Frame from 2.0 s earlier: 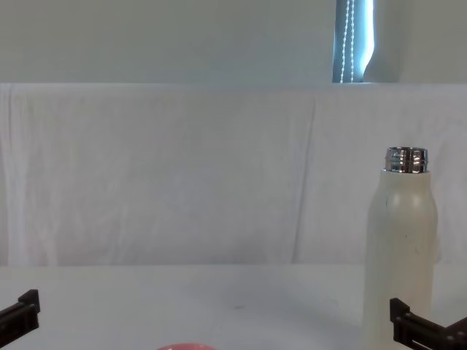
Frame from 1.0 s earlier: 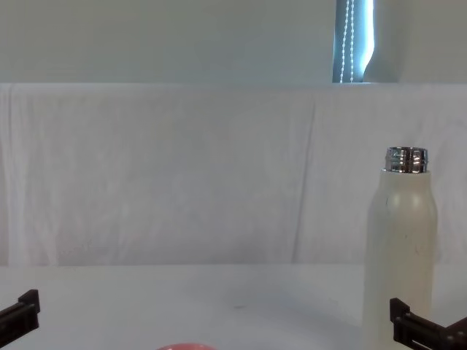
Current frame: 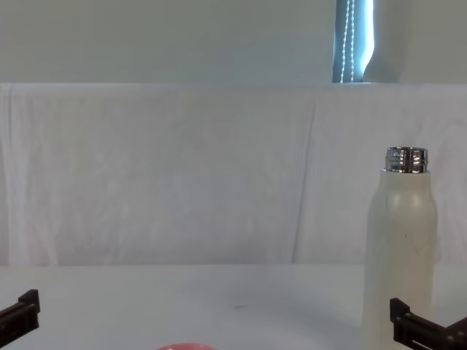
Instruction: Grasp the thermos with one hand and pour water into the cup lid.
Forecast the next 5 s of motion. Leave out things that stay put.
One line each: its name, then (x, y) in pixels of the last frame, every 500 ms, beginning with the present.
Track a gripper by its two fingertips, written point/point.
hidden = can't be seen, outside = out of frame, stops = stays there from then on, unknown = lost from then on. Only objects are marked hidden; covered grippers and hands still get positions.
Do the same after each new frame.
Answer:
robot's right gripper: (394, 297)/outside (393, 297)/outside (389, 306)/(460, 302) (398, 295)/(466, 297) (385, 291)/(448, 287) (373, 294)/(432, 287) (375, 288)/(433, 282) (372, 278)/(429, 273) (374, 276)/(432, 273) (368, 272)/(425, 271) (363, 269)/(419, 267)

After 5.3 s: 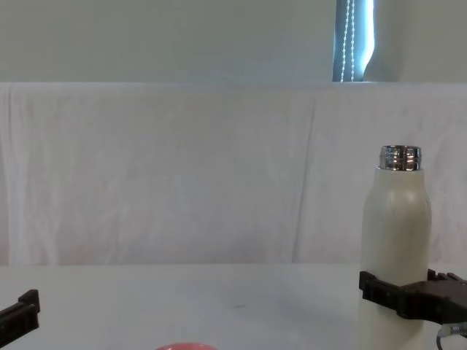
cream thermos with steel neck: (395, 257) (395, 257) (395, 257) (395, 257) (393, 246) (390, 236) (379, 234) (353, 245) (335, 256) (329, 258) (327, 252)
robot's right gripper: (361, 272)/(417, 270) (363, 272)/(416, 270) (363, 272)/(416, 270) (363, 272)/(416, 270) (354, 264)/(407, 258) (358, 260)/(412, 237) (359, 255)/(412, 219) (335, 285)/(377, 228) (328, 294)/(361, 229) (326, 295)/(357, 229) (325, 290)/(357, 224)

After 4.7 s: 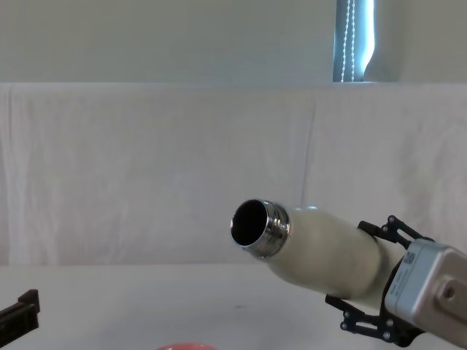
cream thermos with steel neck: (328, 256) (327, 249) (328, 249) (324, 253) (323, 259) (320, 265) (311, 270) (304, 272) (298, 278) (297, 283) (295, 286)
robot's right gripper: (325, 292)/(357, 226) (324, 287)/(357, 222) (324, 285)/(357, 222) (323, 288)/(355, 224) (333, 293)/(362, 228) (324, 297)/(351, 228) (318, 300)/(341, 229) (311, 299)/(334, 228) (308, 306)/(328, 235) (311, 310)/(329, 239) (310, 310)/(326, 239)

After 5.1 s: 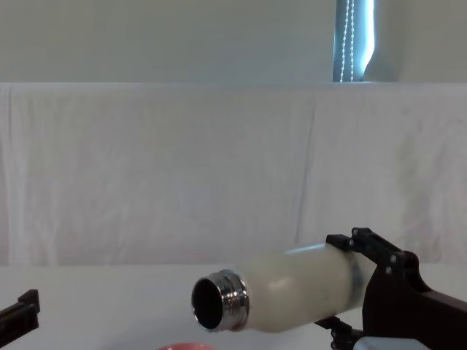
cream thermos with steel neck: (295, 287) (291, 288) (288, 288) (282, 288) stops
robot's right gripper: (310, 311)/(326, 239) (308, 311)/(322, 239) (306, 310)/(320, 238) (298, 306)/(311, 234) stops

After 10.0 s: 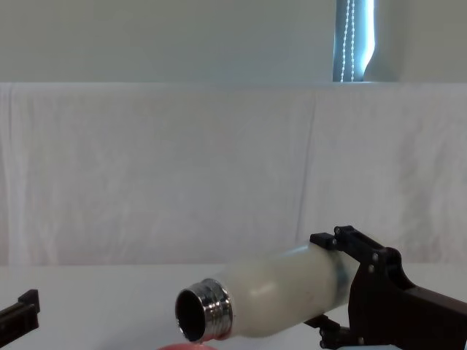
cream thermos with steel neck: (279, 289) (280, 289) (279, 288) (281, 277) (286, 254) (321, 214) (355, 206) (390, 206) (417, 209) (413, 219) (409, 230)
robot's right gripper: (298, 310)/(310, 238) (299, 311)/(310, 239) (298, 310)/(310, 238) (295, 308)/(309, 236) (291, 292)/(318, 221) (312, 260)/(350, 198) (350, 228)/(399, 186) (371, 223)/(422, 192) (390, 238)/(440, 219) (379, 245)/(427, 233) (374, 251)/(421, 244)

